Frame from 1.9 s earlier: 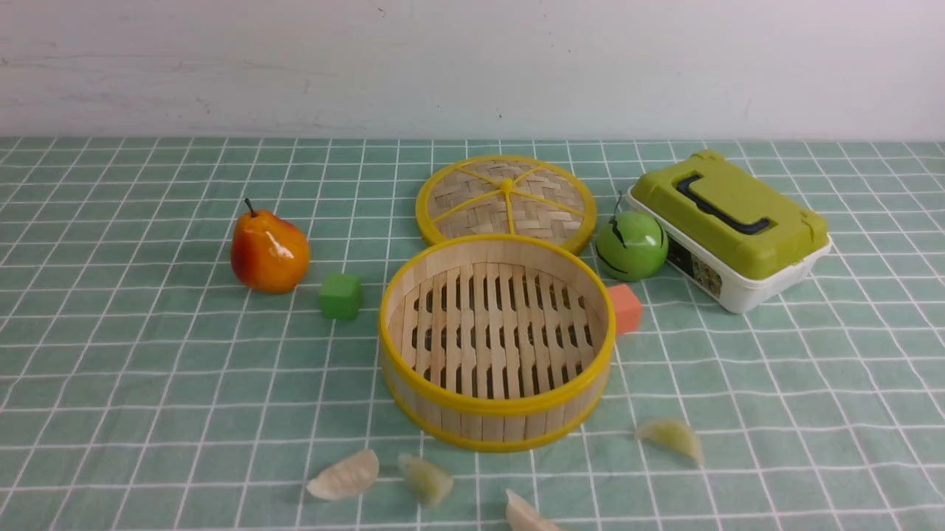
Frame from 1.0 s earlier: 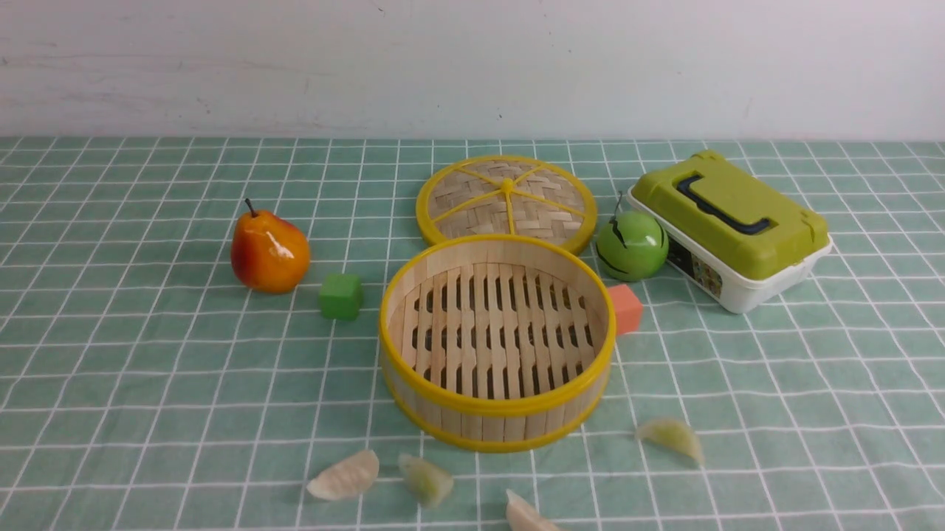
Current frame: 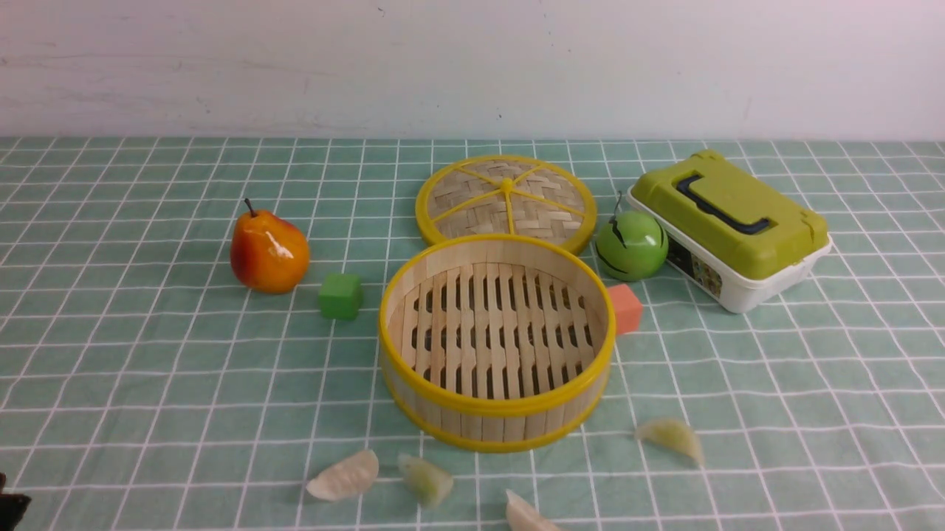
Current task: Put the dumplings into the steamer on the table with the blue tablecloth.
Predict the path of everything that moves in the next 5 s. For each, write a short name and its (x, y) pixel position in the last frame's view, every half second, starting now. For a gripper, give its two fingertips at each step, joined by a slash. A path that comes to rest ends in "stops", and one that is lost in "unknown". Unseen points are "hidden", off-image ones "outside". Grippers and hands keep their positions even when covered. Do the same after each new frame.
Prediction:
white dumpling: (344, 476) (344, 476) (344, 476) (344, 476) (357, 464) (424, 402) (490, 340) (516, 306) stops
pale green dumpling: (425, 478) (425, 478) (425, 478) (425, 478) (425, 478) (425, 478) (425, 478) (425, 478) (425, 478) (431, 492) (416, 499)
robot's left gripper: (14, 504)/(2, 481) outside (97, 430)/(97, 430) (278, 474)/(300, 498) (345, 457)/(380, 503) (365, 418)/(395, 435) (511, 282)/(543, 285) (479, 309)/(534, 325) (324, 368)/(394, 391) (384, 472)/(448, 473) (408, 501)/(442, 501)
robot's right gripper: outside outside (846, 442)/(846, 442) (789, 476)/(790, 476) (789, 474)/(790, 472) (787, 475)/(789, 473) (791, 493)/(794, 490) (789, 489)/(793, 485) (779, 468)/(783, 464) stops

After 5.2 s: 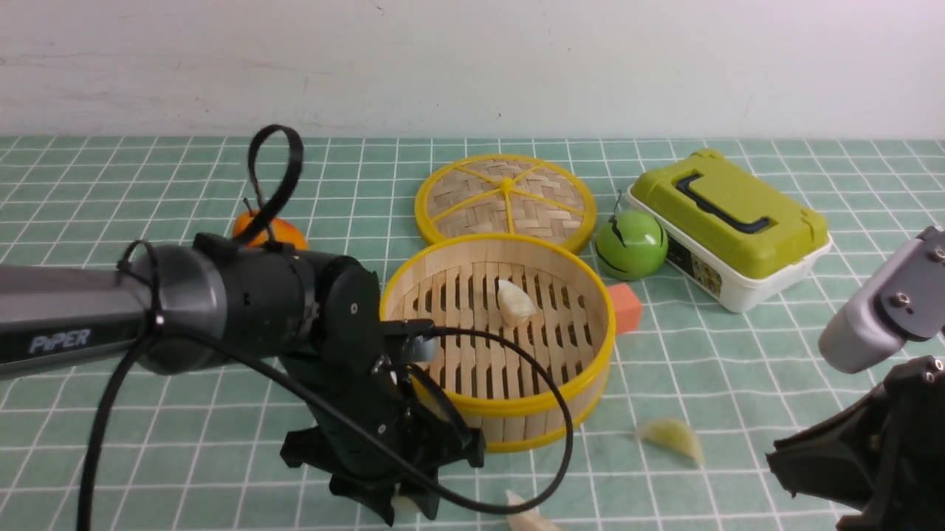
pale green dumpling: (408, 500) (444, 358) (457, 310) stops
white dumpling: (529, 516) (529, 516) (529, 516) (529, 516) (529, 516) hidden hidden hidden (492, 348) stops
robot's left gripper: (400, 509)/(435, 510) (457, 288)/(490, 291) (445, 325)/(487, 331) (364, 181)/(398, 186) (134, 451)/(134, 451) outside (45, 521)/(45, 521) (38, 507)/(38, 507) (35, 511)/(35, 511) (34, 511)/(34, 511) (49, 524)/(49, 524)
robot's right gripper: (775, 470)/(782, 462) (773, 471)/(780, 462) (770, 477)/(778, 467) (726, 443)/(727, 441) (584, 512)/(587, 504) outside/(544, 495) (528, 523)/(548, 499) (472, 335)/(496, 319) (485, 346)/(534, 318) (674, 383)/(726, 352) (656, 452)/(691, 423)

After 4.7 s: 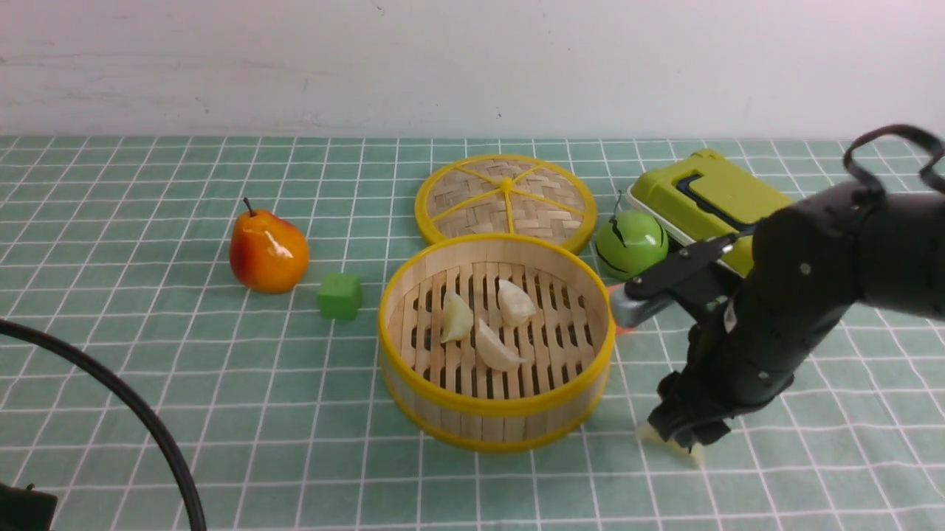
pale green dumpling: (672, 438) (672, 441) (587, 328) (551, 332) (544, 343) stops
robot's left gripper: (34, 512)/(34, 512) (51, 530)/(51, 530) (47, 530)/(48, 530) (49, 525)/(52, 526) stops
robot's right gripper: (675, 434)/(716, 405) (663, 448)/(685, 430) (587, 310)/(608, 298) (545, 358)/(568, 346) (600, 287)/(625, 275) (814, 325)/(814, 325) (889, 360)/(890, 360) outside outside outside outside

